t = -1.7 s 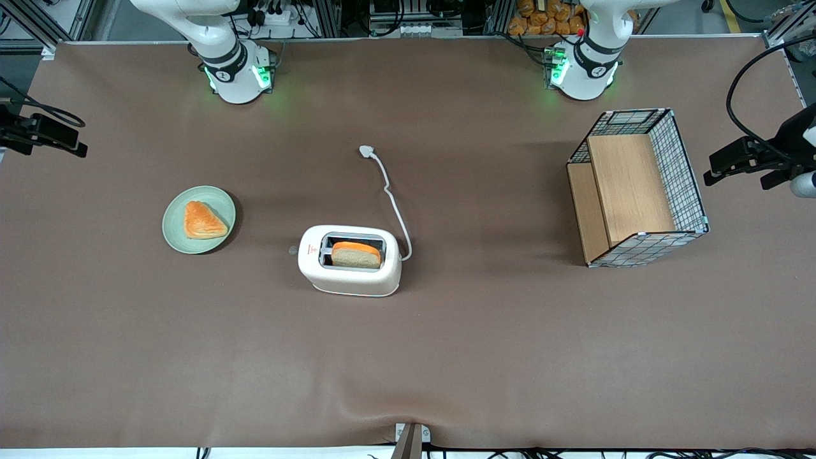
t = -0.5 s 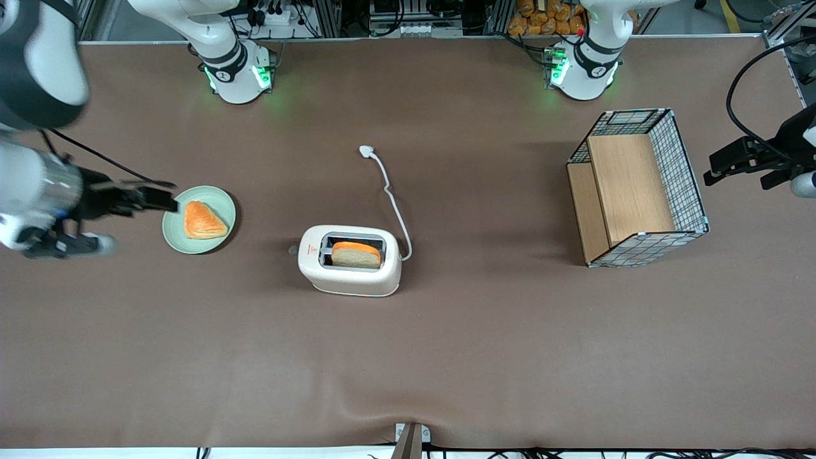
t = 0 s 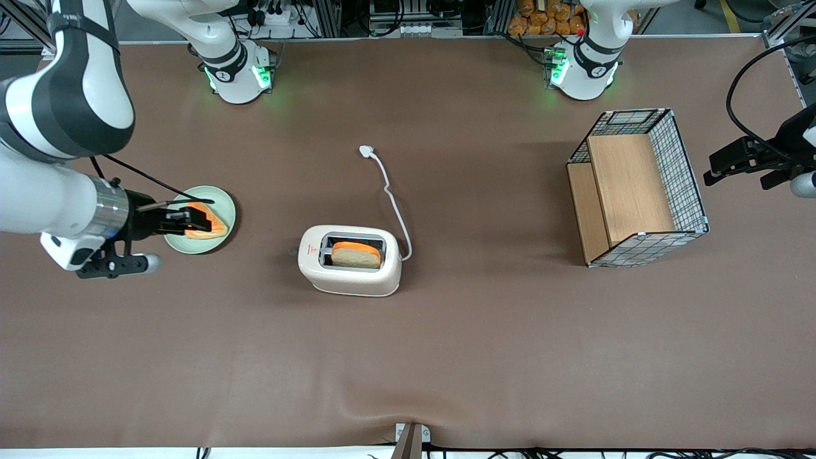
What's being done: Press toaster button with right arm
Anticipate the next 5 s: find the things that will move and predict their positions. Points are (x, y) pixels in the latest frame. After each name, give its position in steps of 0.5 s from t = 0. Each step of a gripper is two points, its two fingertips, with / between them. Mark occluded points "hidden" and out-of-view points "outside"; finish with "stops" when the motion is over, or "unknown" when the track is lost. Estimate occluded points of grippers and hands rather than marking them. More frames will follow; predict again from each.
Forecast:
gripper: (187, 230)/(212, 227) (238, 240)/(239, 240) (263, 246)/(263, 246) (281, 247)/(281, 247) (284, 248)/(284, 248) (290, 247)/(290, 247) (293, 247)/(294, 247) (298, 248)/(299, 248) stops

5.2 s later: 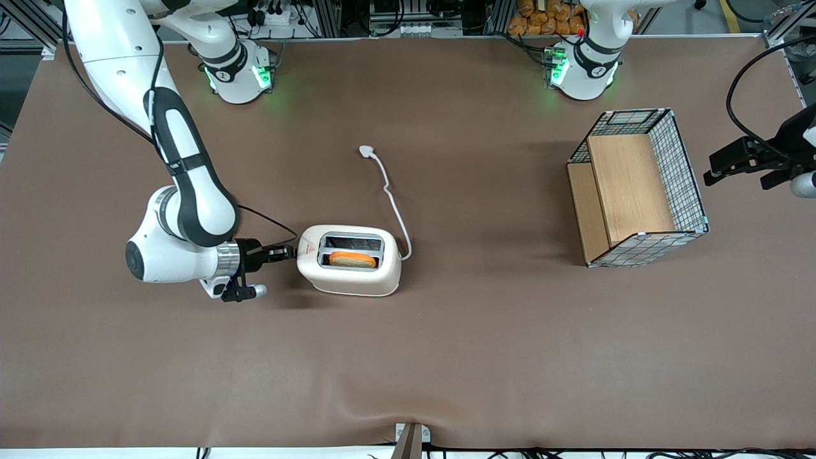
gripper: (301, 253)/(301, 253) (301, 253)/(301, 253) (301, 254)/(301, 254) (301, 254)/(302, 254) (297, 258)/(297, 258) (298, 258)/(298, 258) (297, 255)/(297, 255) (277, 251)/(280, 250) (209, 249)/(231, 245) (122, 226)/(161, 217) (66, 200)/(111, 193)

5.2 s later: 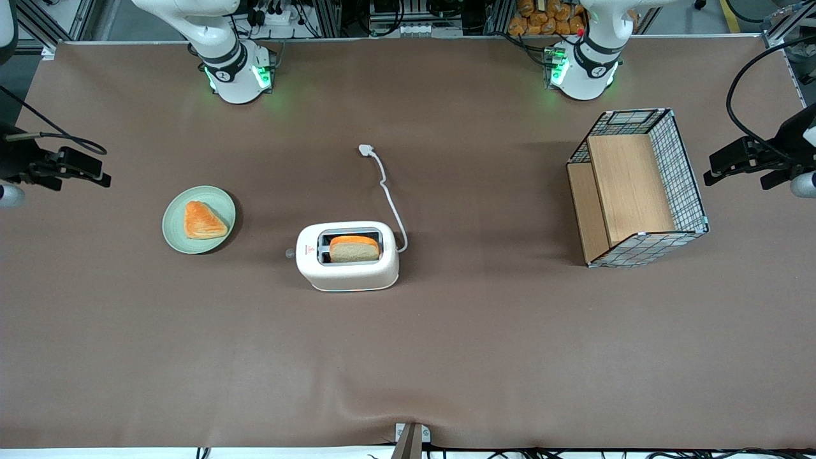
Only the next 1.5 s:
gripper: (65, 186)/(110, 182) (53, 173)/(101, 171) (39, 169)/(88, 168) (39, 169)/(89, 168)

